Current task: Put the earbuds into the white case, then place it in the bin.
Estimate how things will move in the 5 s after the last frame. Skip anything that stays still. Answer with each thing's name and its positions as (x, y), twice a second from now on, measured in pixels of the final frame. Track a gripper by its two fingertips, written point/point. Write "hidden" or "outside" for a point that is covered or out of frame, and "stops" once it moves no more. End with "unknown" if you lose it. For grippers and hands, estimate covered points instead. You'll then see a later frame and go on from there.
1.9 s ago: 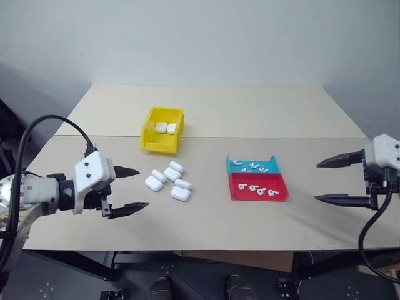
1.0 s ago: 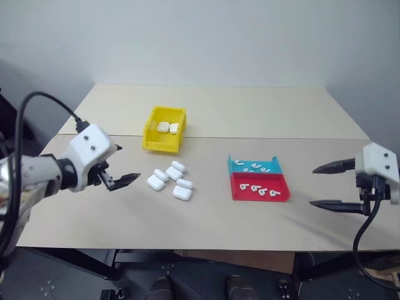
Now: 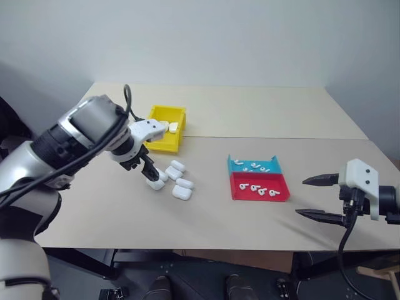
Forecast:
white earbud charging case: (157, 179) (158, 179) (160, 179) (161, 179) (161, 179) (161, 172) (166, 159) (184, 167) (193, 184) (196, 192) (198, 194)
left gripper: (148, 159)/(157, 179) (152, 166)/(161, 185) (155, 168)/(163, 186) (157, 172)/(164, 189) (158, 173)/(166, 189) (158, 169)/(166, 183) (160, 156)/(172, 173) (179, 158)/(195, 181) (191, 172)/(205, 200) (194, 178)/(207, 209) (196, 179)/(209, 211)
right gripper: (302, 182)/(295, 211) (301, 189)/(296, 216) (302, 191)/(296, 218) (304, 190)/(296, 216) (304, 191)/(297, 218) (304, 189)/(296, 216) (303, 175)/(297, 206) (289, 172)/(293, 201) (277, 177)/(283, 199) (272, 182)/(276, 197) (271, 184)/(273, 196)

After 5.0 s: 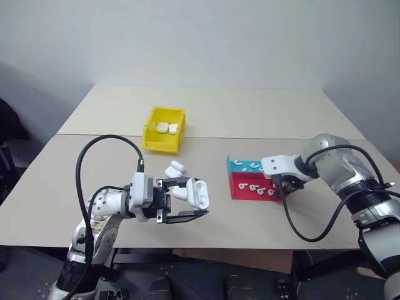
white earbud charging case: (198, 194) (199, 195) (198, 197) (198, 197) (198, 198) (198, 198) (210, 183) (217, 181) (221, 182) (221, 183) (216, 186)
white earbud: (273, 193) (273, 193) (273, 193) (272, 191) (272, 190) (273, 190) (268, 146) (248, 145) (230, 161) (225, 171) (220, 178)
left gripper: (196, 179)/(209, 211) (197, 181)/(210, 213) (196, 182)/(209, 214) (196, 182)/(209, 215) (196, 183)/(208, 216) (196, 183)/(209, 216) (207, 169)/(222, 204) (214, 166)/(229, 203) (217, 166)/(232, 206) (217, 166)/(232, 206) (213, 169)/(227, 208)
right gripper: (271, 184)/(273, 196) (270, 187)/(271, 197) (271, 187)/(272, 196) (271, 188)/(271, 194) (270, 188)/(271, 194) (272, 188)/(272, 193) (264, 142)/(263, 151) (243, 139)/(243, 152) (224, 154)/(226, 169) (220, 162)/(223, 180) (228, 157)/(233, 184)

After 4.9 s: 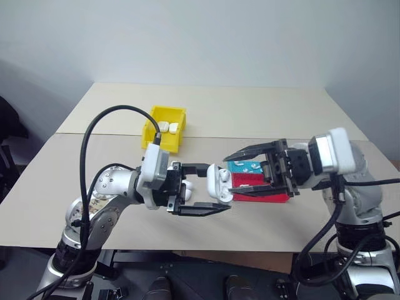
white earbud charging case: (220, 184) (200, 195) (206, 202) (206, 201) (203, 201) (202, 202) stops
white earbud: (224, 176) (202, 187) (209, 194) (207, 193) (205, 193) (204, 194) stops
red and blue tray: (258, 180) (259, 180) (256, 179) (255, 178) (254, 178) (253, 178) (252, 181) (252, 182) (251, 183) (249, 184) (248, 185)
left gripper: (216, 166)/(231, 207) (198, 181)/(209, 212) (204, 187)/(216, 220) (203, 186)/(216, 218) (201, 186)/(213, 218) (201, 187)/(212, 219) stops
right gripper: (223, 160)/(228, 190) (251, 145)/(252, 162) (266, 158)/(273, 172) (262, 148)/(265, 161) (260, 153)/(262, 165) (259, 158)/(260, 170) (259, 161)/(261, 173) (260, 163)/(262, 174) (260, 165)/(262, 176) stops

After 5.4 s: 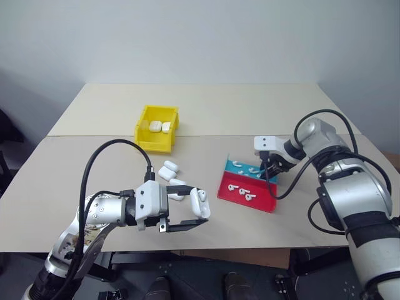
white earbud charging case: (200, 203) (198, 204) (196, 204) (196, 204) (196, 204) (197, 204) (201, 196) (209, 185) (218, 173) stops
white earbud: (202, 196) (200, 196) (198, 196) (198, 196) (198, 196) (199, 196) (203, 188) (211, 177) (221, 165) stops
white earbud: (261, 176) (261, 176) (260, 176) (260, 176) (260, 175) (260, 175) (261, 160) (291, 93) (270, 129) (240, 158) (231, 167)
red and blue tray: (248, 185) (248, 185) (248, 185) (248, 185) (248, 185) (248, 185) (248, 185) (252, 186) (253, 187) stops
left gripper: (198, 188)/(209, 220) (196, 189)/(207, 220) (195, 189)/(205, 220) (194, 189)/(204, 220) (194, 189)/(204, 220) (195, 189)/(205, 220) (198, 181)/(210, 213) (206, 170)/(219, 202) (214, 158)/(229, 193) stops
right gripper: (259, 169)/(261, 178) (259, 170)/(260, 178) (259, 172)/(260, 178) (259, 172)/(259, 178) (258, 172)/(259, 178) (258, 172)/(259, 178) (260, 157)/(259, 163) (290, 89)/(285, 98) (268, 123)/(264, 136) (238, 153)/(235, 165) (230, 162)/(227, 174)

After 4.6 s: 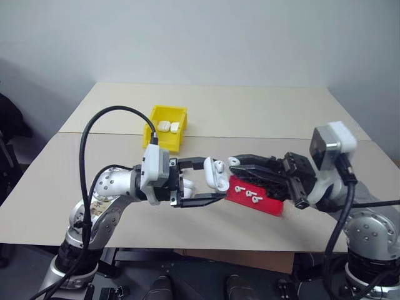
white earbud charging case: (216, 174) (216, 174) (216, 173) (216, 172) (220, 176) (228, 178) (234, 179) (230, 176) (231, 173) (232, 175) (230, 169)
white earbud: (219, 167) (218, 166) (219, 164) (218, 164) (222, 168) (229, 171) (236, 172) (232, 169) hidden hidden hidden
white earbud: (234, 162) (230, 169) (223, 171) (223, 178) (226, 181) (232, 184) (238, 185) (234, 182) (236, 180) hidden hidden
left gripper: (212, 159)/(227, 196) (211, 159)/(226, 194) (211, 158)/(227, 193) (211, 158)/(226, 192) (216, 162)/(229, 193) (222, 163)/(235, 195) (227, 164)/(241, 196) (225, 162)/(237, 193) (225, 159)/(240, 190) (226, 161)/(240, 192) (224, 156)/(235, 184)
right gripper: (233, 157)/(229, 169) (229, 164)/(226, 175) (223, 166)/(219, 178) (219, 169)/(219, 184) (230, 157)/(230, 167) (226, 156)/(226, 161) (213, 169)/(213, 172) (227, 160)/(228, 163) (219, 161)/(220, 164) (212, 168)/(213, 171) (225, 155)/(226, 158)

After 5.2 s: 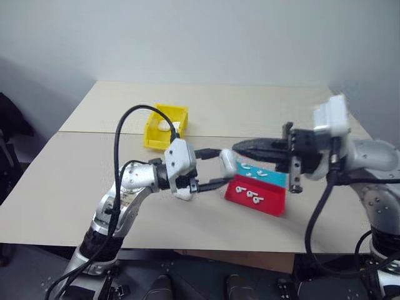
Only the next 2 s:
white earbud charging case: (228, 164) (172, 96) (173, 129) (173, 134) (171, 136)
left gripper: (223, 151)/(234, 179) (164, 94)/(179, 99) (162, 121)/(182, 119) (168, 116)/(187, 133) (144, 152)/(157, 178)
right gripper: (232, 146)/(233, 149) (248, 140)/(248, 142) (248, 145)/(248, 148) (265, 167)/(265, 169) (298, 180)/(298, 182)

